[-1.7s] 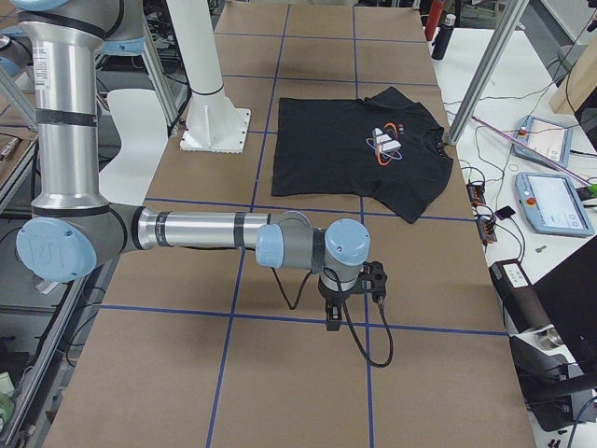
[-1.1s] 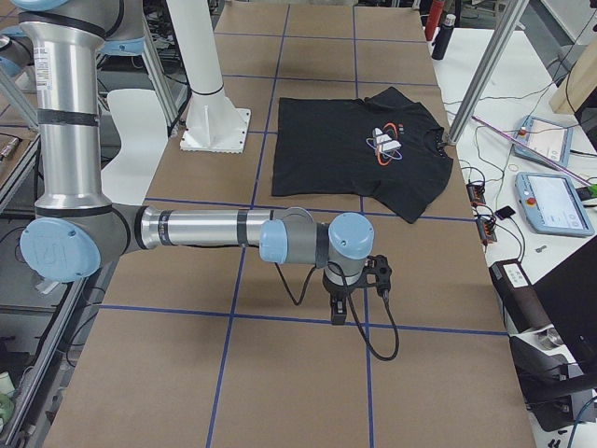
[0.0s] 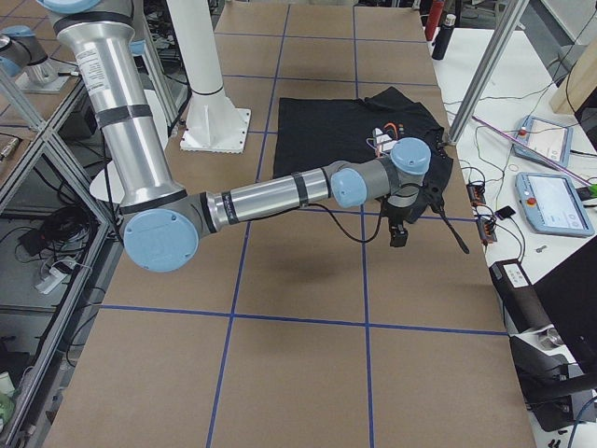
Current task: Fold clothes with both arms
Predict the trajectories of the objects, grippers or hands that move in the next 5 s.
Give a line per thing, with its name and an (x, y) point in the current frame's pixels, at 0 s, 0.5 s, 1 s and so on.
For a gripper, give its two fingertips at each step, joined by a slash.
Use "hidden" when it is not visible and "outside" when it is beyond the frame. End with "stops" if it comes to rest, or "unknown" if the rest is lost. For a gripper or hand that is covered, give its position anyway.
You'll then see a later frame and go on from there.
robot's left gripper: outside/(375, 1) (391, 7)/(388, 13) (395, 12)/(392, 18) stops
robot's right gripper: (390, 211)/(398, 237) (405, 202)/(415, 226) (413, 195)/(425, 216) (411, 200)/(424, 219) (408, 205)/(419, 223) (405, 209)/(415, 225) (405, 212)/(414, 226) (407, 211)/(414, 223) (408, 212)/(416, 223) (410, 215)/(414, 222) (412, 215)/(412, 215)

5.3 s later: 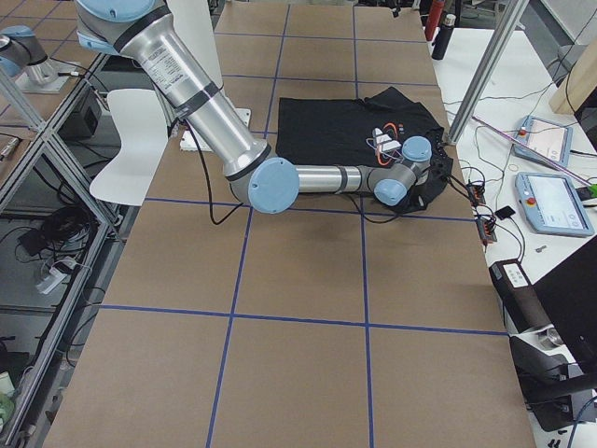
robot's left gripper: (398, 12)/(395, 17) (397, 12)/(395, 17) (397, 12)/(394, 17) (396, 12)/(394, 17) (396, 13)/(395, 18) (399, 26)/(398, 31) (404, 52)/(405, 58) (395, 74)/(396, 81) (393, 81)/(393, 87) stops
robot's right gripper: (412, 203)/(412, 203) (413, 178)/(413, 179) (412, 147)/(413, 147) (404, 141)/(404, 141) (403, 139)/(406, 145) (403, 126)/(408, 143) (390, 123)/(393, 144) (385, 125)/(387, 146) stops

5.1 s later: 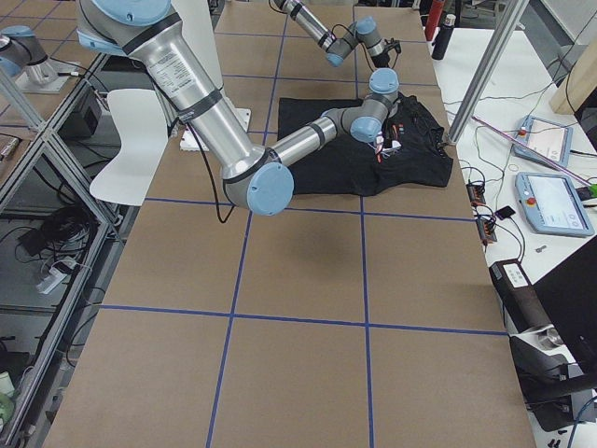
robot's left gripper: (392, 85)/(393, 88) (392, 87)/(392, 89) (392, 87)/(392, 89) (392, 88)/(392, 88) (396, 85)/(396, 85) (404, 86)/(404, 86) (410, 103)/(410, 103) (408, 110)/(408, 111) (408, 106)/(411, 109) (395, 93)/(399, 95) (367, 78)/(369, 80)
robot's right gripper: (386, 125)/(388, 146) (386, 125)/(388, 146) (386, 124)/(388, 145) (386, 124)/(388, 145) (386, 124)/(388, 145) (386, 123)/(389, 144) (389, 123)/(391, 145) (389, 125)/(391, 147) (389, 126)/(391, 147) (374, 133)/(375, 155) (349, 147)/(347, 170)

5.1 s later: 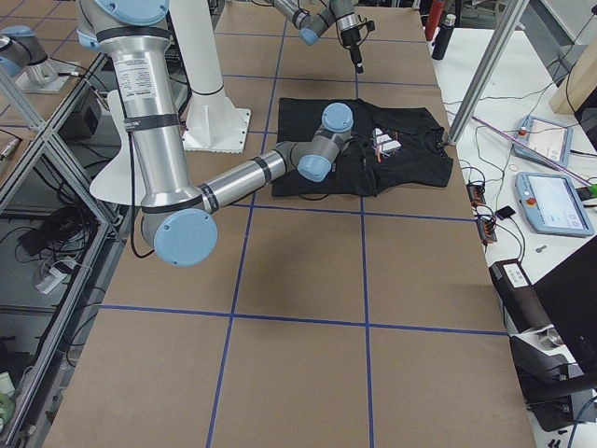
robot's left gripper: (360, 74)/(362, 75) (350, 66)/(351, 67) (349, 66)/(351, 66) (349, 66)/(350, 66) (349, 66)/(350, 67) (349, 67)/(350, 67) (349, 67)/(350, 67) (349, 67)/(350, 67) (347, 68)/(349, 68) (326, 80)/(328, 81) (300, 94)/(302, 96)
robot's right gripper: (340, 150)/(337, 174) (305, 167)/(302, 189) (287, 172)/(285, 193) (278, 175)/(276, 196) (276, 177)/(273, 196) (275, 180)/(273, 197) (275, 182)/(273, 197) (274, 188)/(274, 191) (275, 186)/(275, 186) (279, 176)/(279, 177) (283, 169)/(283, 170)

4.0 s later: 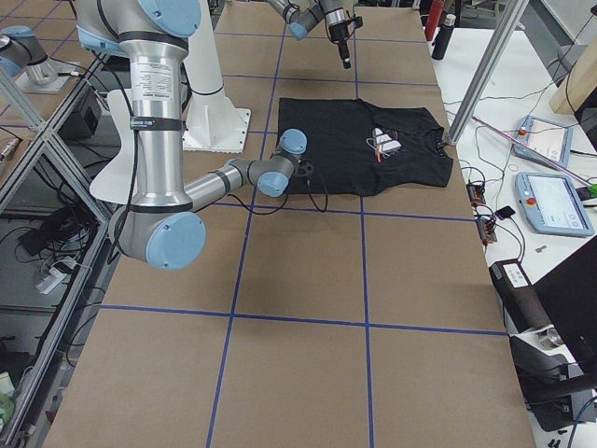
robot's left gripper: (347, 68)/(349, 68) (326, 80)/(328, 81) (300, 94)/(302, 96) (288, 92)/(291, 95) (285, 92)/(287, 96) (282, 94)/(284, 98) (280, 97)/(281, 101) stops
robot's right gripper: (275, 186)/(275, 186) (279, 176)/(279, 177) (283, 169)/(283, 170) (284, 168)/(284, 169) stops

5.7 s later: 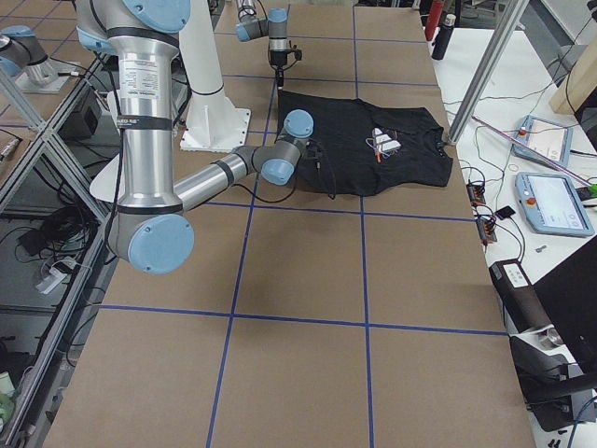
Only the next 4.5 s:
black printed T-shirt: (360, 145) (342, 142) (325, 140) (311, 138) (323, 137) (334, 137) (343, 137) (347, 137) (351, 138) (352, 139)
robot's left gripper: (280, 96)/(280, 96) (271, 82)/(271, 83) (254, 75)/(254, 75) (242, 65)/(242, 65) (264, 65)/(264, 65) (304, 64)/(304, 64) (337, 66)/(337, 66) (355, 79)/(356, 79) (360, 85)/(360, 86) (363, 88)/(363, 88)
robot's right gripper: (286, 166)/(286, 167) (273, 169)/(273, 170) (246, 164)/(246, 165) (236, 156)/(235, 156) (276, 153)/(276, 153) (319, 151)/(318, 151) (352, 152)/(352, 153) (379, 161)/(379, 161) (392, 170)/(392, 171) (395, 175)/(395, 175)

